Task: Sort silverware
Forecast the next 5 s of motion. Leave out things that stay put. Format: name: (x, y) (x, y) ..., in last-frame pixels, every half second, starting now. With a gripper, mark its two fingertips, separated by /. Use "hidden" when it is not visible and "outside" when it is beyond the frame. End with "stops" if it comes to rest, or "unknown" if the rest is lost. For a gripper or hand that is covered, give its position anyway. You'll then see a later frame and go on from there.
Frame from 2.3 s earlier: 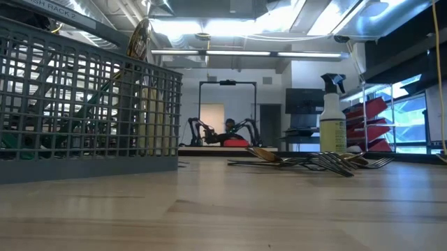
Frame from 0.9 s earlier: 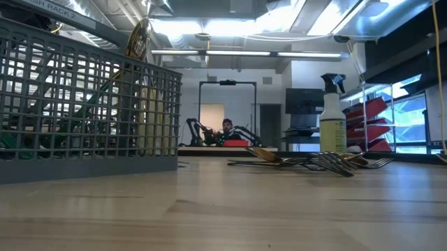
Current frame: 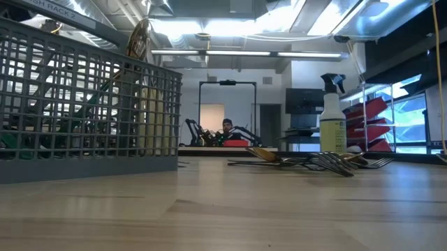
grey cutlery basket: (85, 105) (85, 105) (87, 105) (87, 105) (87, 105) (87, 105) (87, 105) (84, 105) (88, 104) (94, 104) (96, 102)

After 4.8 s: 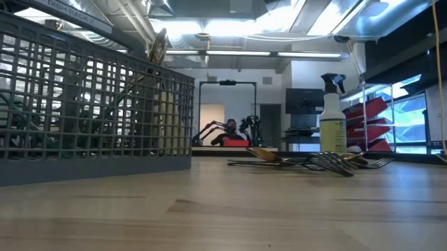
grey cutlery basket: (94, 104) (99, 100) stops
robot's right gripper: outside/(263, 4) outside/(262, 5) outside/(262, 4) (242, 11)/(259, 16) (239, 31)/(256, 33) stops

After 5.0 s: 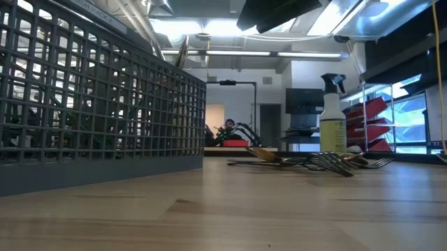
dark metal fork: (324, 162) (324, 162) (324, 162) (324, 162) (324, 162) (324, 162) (324, 162) (323, 162) (322, 162) (309, 150) (294, 125)
gold spoon: (335, 160) (335, 160) (335, 160) (335, 160) (335, 160) (335, 160) (335, 160) (335, 160) (335, 160) (331, 159) (326, 159)
robot's right gripper: (240, 32)/(257, 34) (255, 43)/(267, 43) (313, 72)/(308, 74) (376, 95)/(339, 81) (372, 115)/(325, 107) (353, 133)/(307, 125) (336, 150)/(296, 148) (338, 164)/(298, 164) (334, 179)/(313, 180) (333, 177)/(317, 177) (309, 122)/(291, 120)

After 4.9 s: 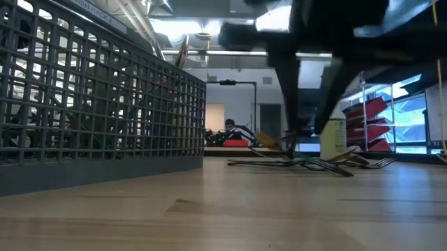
dark metal fork: (296, 137) (283, 74) (263, 29) hidden hidden hidden hidden hidden hidden hidden hidden
gold spoon: (283, 149) (275, 156) stops
robot's right gripper: (313, 135)/(295, 133) (279, 45)/(262, 45) outside outside outside outside outside outside outside outside outside

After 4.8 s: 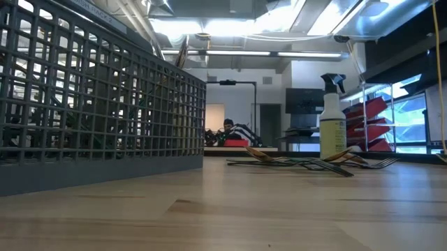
grey cutlery basket: (101, 99) (101, 99) (101, 99) (101, 99) (101, 99) (101, 99) (101, 99) (101, 99) (101, 99) (97, 98) (89, 98)
robot's right gripper: outside outside outside/(321, 19) (369, 22)/(328, 37) (369, 22)/(327, 37) (368, 21)/(327, 36) (359, 22)/(321, 35) (357, 21)/(321, 35) (357, 21)/(320, 35) (357, 21)/(321, 35) (361, 21)/(323, 35)

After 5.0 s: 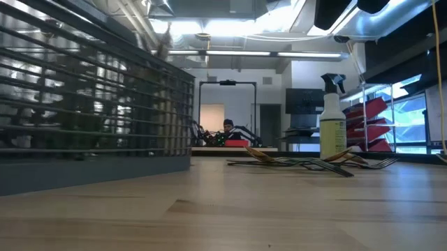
grey cutlery basket: (89, 98) (80, 97) (80, 97) (80, 97) (79, 96) (76, 94) (75, 94) (75, 94) (78, 94) (81, 95) (84, 95)
robot's right gripper: (361, 21)/(323, 35) (345, 16)/(312, 31) outside outside outside outside outside outside (84, 21)/(87, 24) (95, 43)/(94, 43) (102, 55)/(102, 55)

